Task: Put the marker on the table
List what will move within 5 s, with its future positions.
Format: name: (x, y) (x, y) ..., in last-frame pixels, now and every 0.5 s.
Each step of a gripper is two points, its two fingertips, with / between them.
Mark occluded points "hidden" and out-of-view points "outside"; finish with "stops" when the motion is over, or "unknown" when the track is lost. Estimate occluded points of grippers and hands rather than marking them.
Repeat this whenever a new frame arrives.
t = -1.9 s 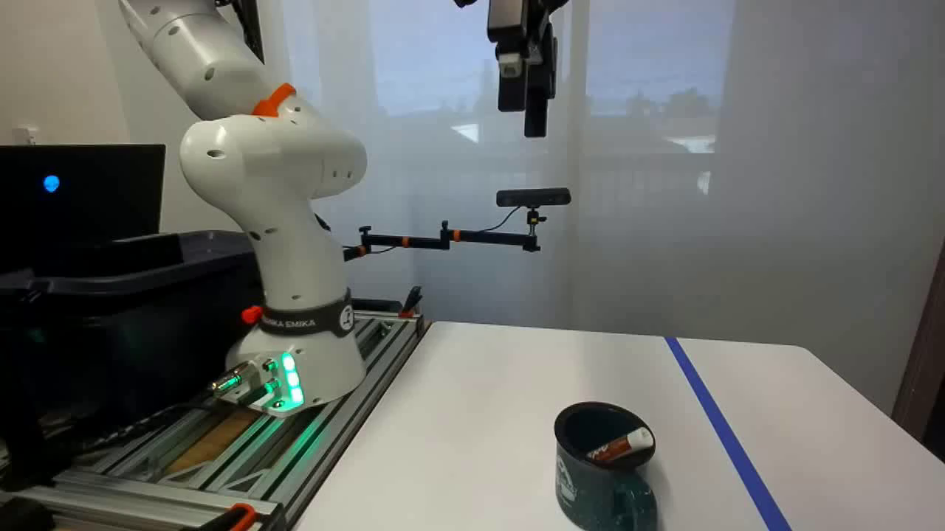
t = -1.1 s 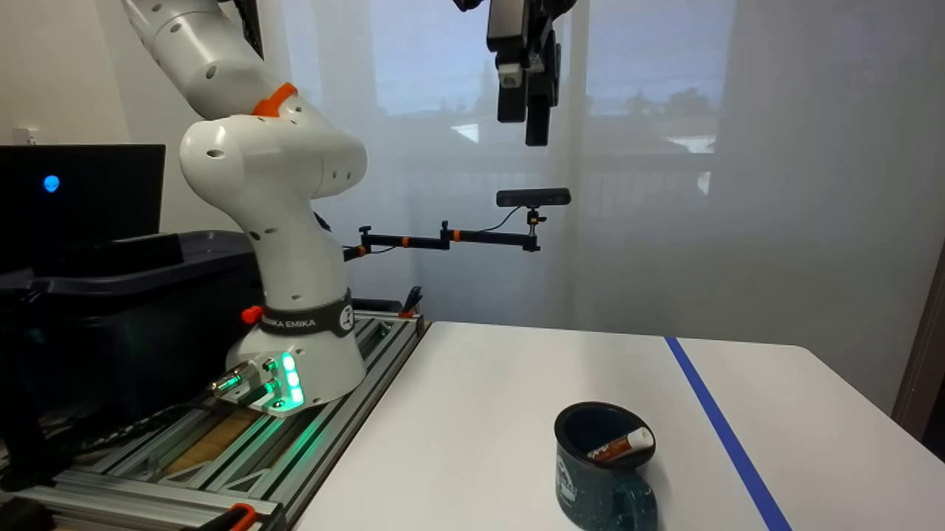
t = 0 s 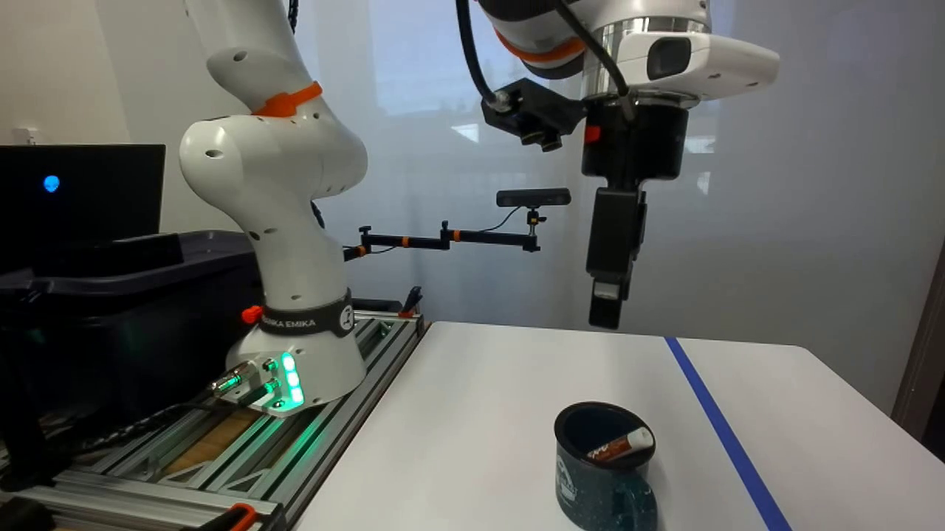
gripper: (605, 328)/(615, 301) (611, 354)/(614, 322) (636, 392)/(630, 350) (625, 417)/(624, 368) (637, 432)/(631, 381) (628, 430)/(623, 381) (619, 427)/(616, 382) (610, 425)/(609, 381) (634, 435)/(629, 399) (634, 431)/(633, 420) (618, 440)/(618, 421)

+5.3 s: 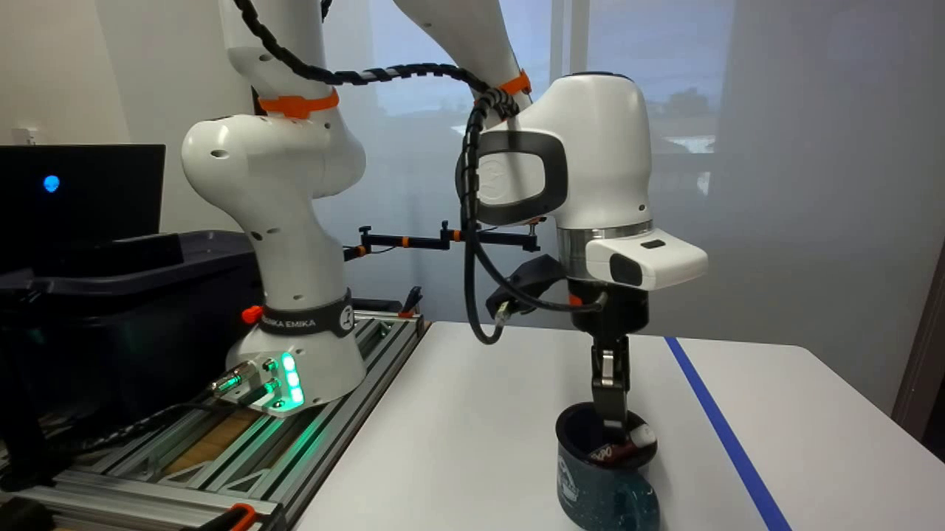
brown and white Expo marker: (614, 450) (616, 451) (621, 447) (632, 436) (648, 405) (667, 339) (644, 355) (634, 416) (644, 440) (649, 445) (650, 445)
gripper: (615, 442)/(616, 427) (619, 455)/(619, 433) (629, 463)/(626, 441) (630, 454)/(628, 442) (673, 408)/(668, 397) (684, 324)/(678, 316) (665, 355)/(660, 346) (642, 420)/(638, 409) (663, 444)/(653, 431) (696, 451)/(665, 413) (706, 419)/(677, 378)

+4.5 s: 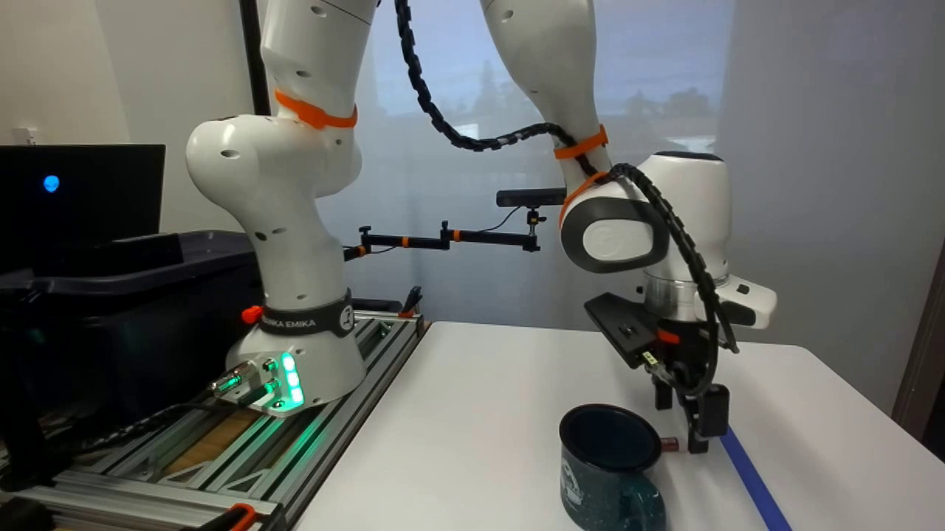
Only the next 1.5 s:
gripper: (697, 450)/(665, 411) (706, 416)/(677, 375) (674, 367)/(658, 333) (663, 351)/(650, 319)

